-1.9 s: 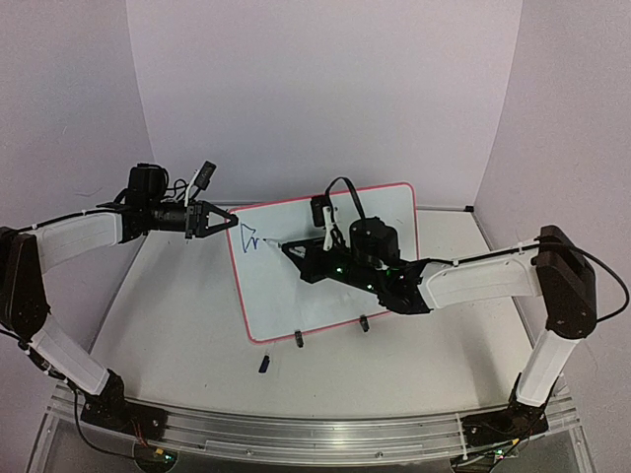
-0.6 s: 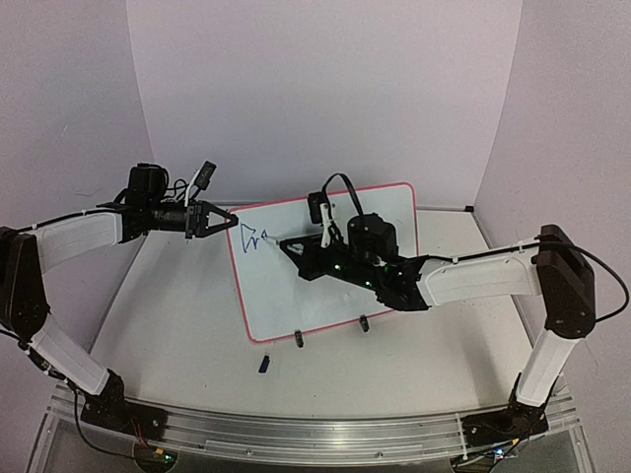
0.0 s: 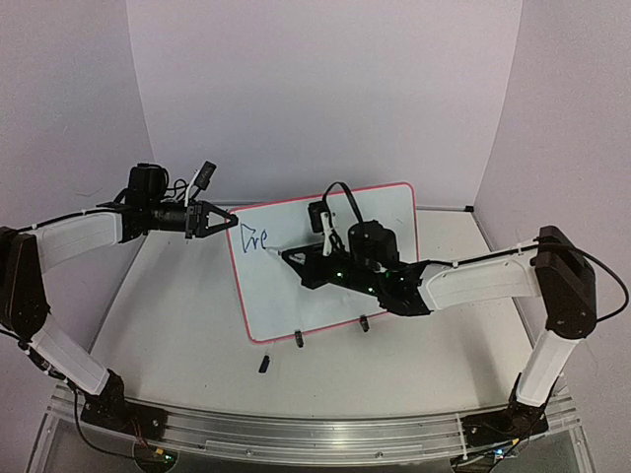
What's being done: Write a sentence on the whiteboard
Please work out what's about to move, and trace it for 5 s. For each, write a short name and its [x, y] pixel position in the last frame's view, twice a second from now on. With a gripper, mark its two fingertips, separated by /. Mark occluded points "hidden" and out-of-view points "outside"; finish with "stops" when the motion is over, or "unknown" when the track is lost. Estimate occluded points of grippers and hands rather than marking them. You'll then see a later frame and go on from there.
white marker pen: [286, 255] [291, 249] [297, 240] [293, 243] [293, 250] [295, 252] [296, 244] [298, 247] [300, 250] [307, 240] [315, 229]
right gripper: [281, 256]/[282, 251] [286, 250]/[287, 245] [293, 241]/[294, 237] [289, 244]/[291, 239] [289, 251]/[290, 246] [291, 253]/[293, 248] [292, 245]/[293, 240] [294, 248]/[296, 243] [296, 251]/[297, 246] [303, 241]/[305, 236] [312, 230]/[314, 225]

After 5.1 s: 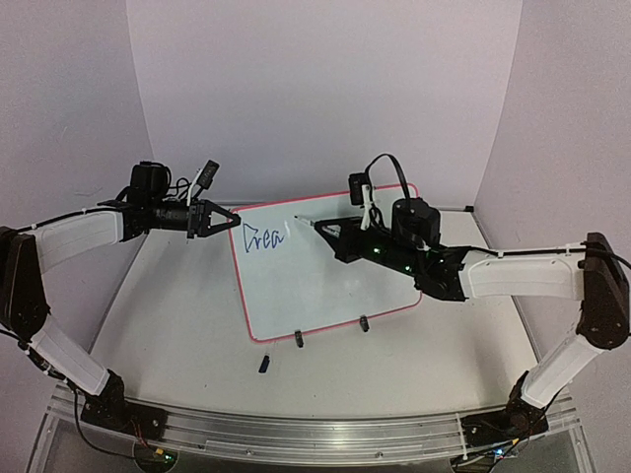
white marker pen: [317, 227] [309, 234] [309, 236] [310, 245] [311, 247] [313, 249] [314, 244] [316, 238] [322, 243] [326, 243] [328, 234]
right gripper: [314, 228]/[315, 223] [305, 235]/[307, 230] [305, 237]/[307, 232] [306, 246]/[308, 241] [307, 248]/[309, 243] [309, 250]/[310, 245] [310, 245]/[311, 240] [312, 239]/[313, 234] [319, 244]/[320, 239] [323, 244]/[324, 240] [325, 235]/[326, 230]

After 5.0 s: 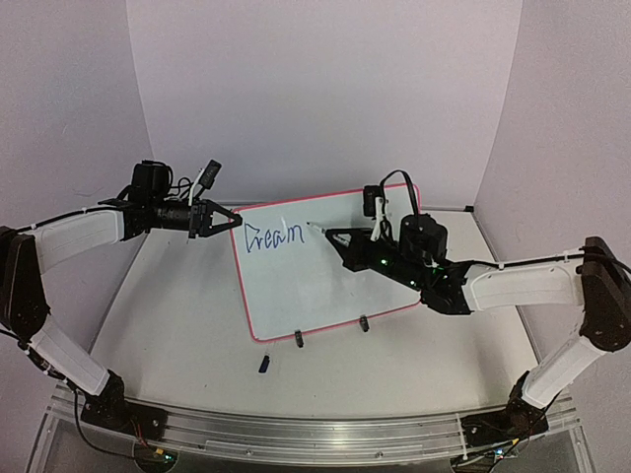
white marker pen: [328, 234] [326, 234] [326, 239] [328, 245] [331, 248] [328, 248] [341, 231] [354, 231] [349, 233] [350, 240] [353, 242]
right gripper: [325, 235]/[326, 230] [323, 235]/[324, 230] [322, 240]/[324, 235] [325, 247]/[326, 241] [328, 250]/[329, 244] [324, 249]/[326, 244] [338, 233]/[339, 228] [351, 233]/[353, 228] [346, 234]/[347, 229] [346, 241]/[348, 237] [349, 243]/[351, 238]

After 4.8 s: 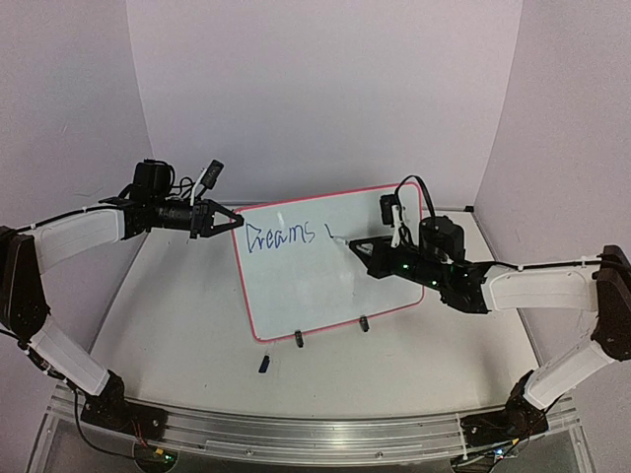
white marker pen: [352, 245] [354, 238] [356, 232] [357, 227] [359, 225] [366, 228] [365, 236] stops
right gripper: [348, 246]/[350, 241] [350, 239]/[352, 234] [353, 233]/[354, 228] [355, 229]/[356, 223] [356, 226]/[358, 221] [363, 230]/[365, 224] [362, 237]/[364, 233] stops

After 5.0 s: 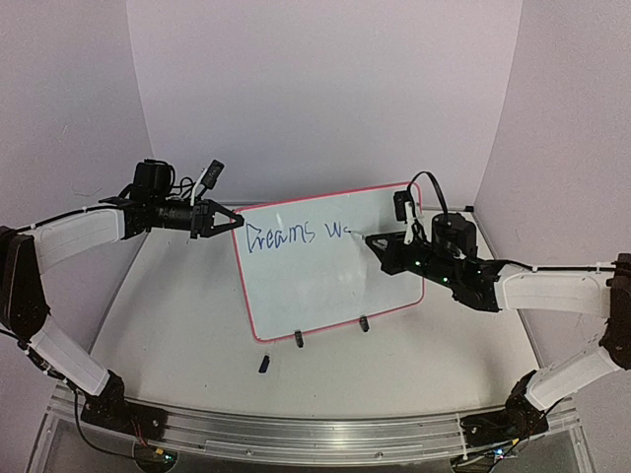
white marker pen: [368, 240] [365, 237] [370, 227] [372, 234] [374, 241] [374, 240] [375, 235] [378, 230] stops
right gripper: [365, 241]/[367, 236] [362, 238]/[364, 233] [367, 229]/[369, 223] [369, 235]/[371, 230] [372, 242]/[373, 237] [372, 241]/[373, 236] [373, 237]/[374, 232] [375, 232]/[377, 227] [376, 234]/[377, 229] stops

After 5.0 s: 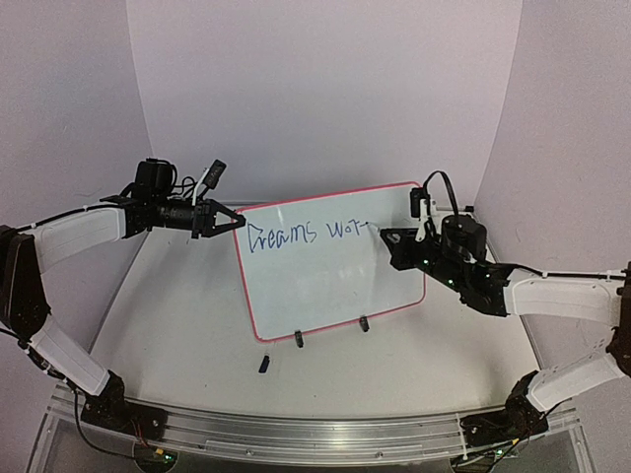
white marker pen: [382, 233] [378, 229] [379, 232] [385, 238] [385, 219] [385, 231] [386, 239] [386, 233] [387, 229] [389, 228] [391, 234]
right gripper: [380, 235]/[382, 230] [376, 231]/[378, 226] [377, 234]/[379, 229] [383, 240]/[385, 234] [383, 221]/[385, 216] [383, 233]/[385, 228] [383, 241]/[385, 235] [384, 235]/[385, 230] [384, 231]/[386, 226] [386, 230]/[388, 225] [389, 236]/[391, 230]

